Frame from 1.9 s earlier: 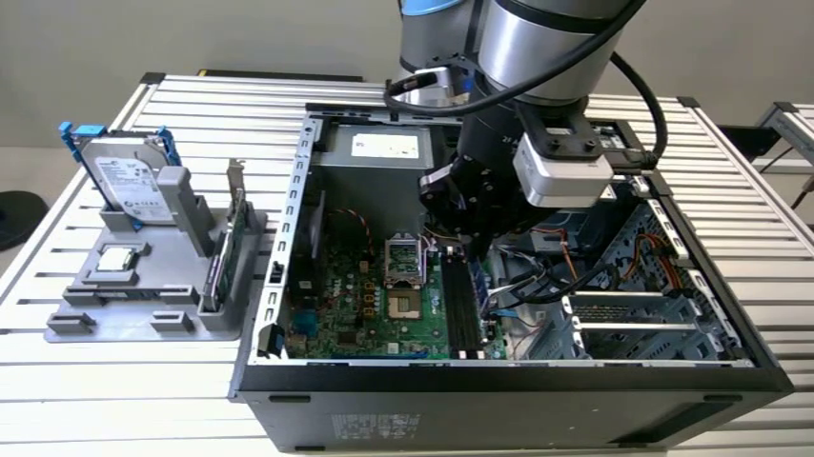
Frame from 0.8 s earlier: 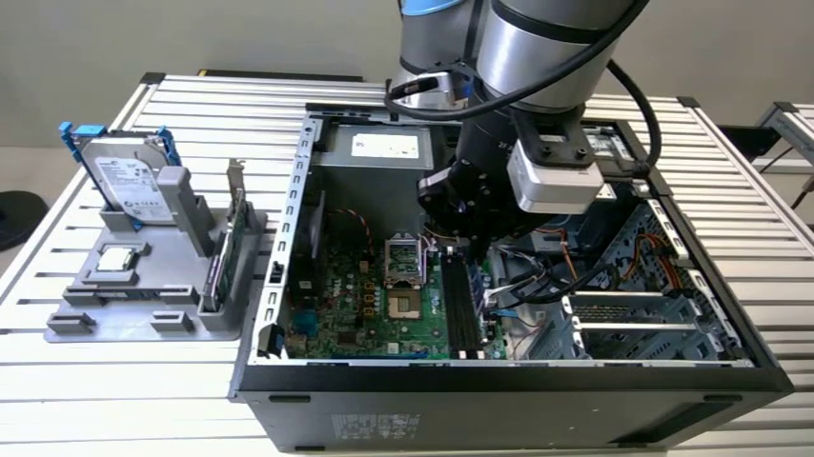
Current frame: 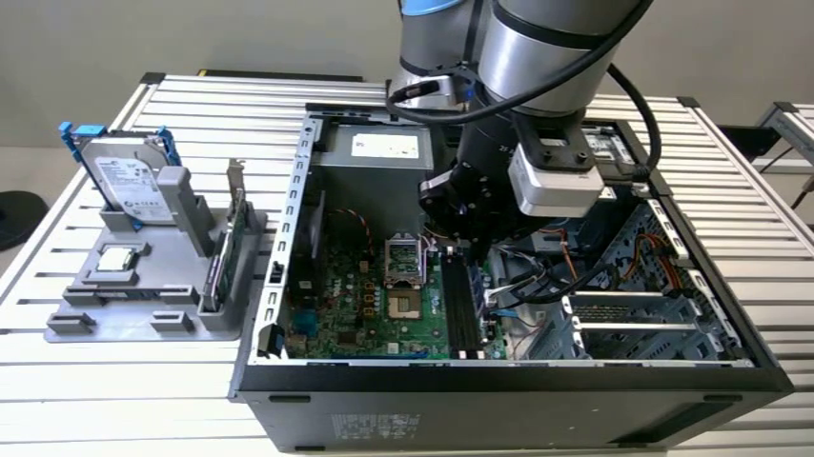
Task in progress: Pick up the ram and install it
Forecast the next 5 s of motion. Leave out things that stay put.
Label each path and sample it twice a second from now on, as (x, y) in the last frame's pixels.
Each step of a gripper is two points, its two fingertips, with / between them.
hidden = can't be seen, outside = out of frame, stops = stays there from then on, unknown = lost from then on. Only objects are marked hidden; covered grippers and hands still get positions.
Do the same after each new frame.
gripper: (471, 260)/(471, 260) (472, 262)/(472, 262) (473, 264)/(473, 264) (473, 267)/(473, 267) (472, 270)/(472, 270) (471, 273)/(471, 273) stops

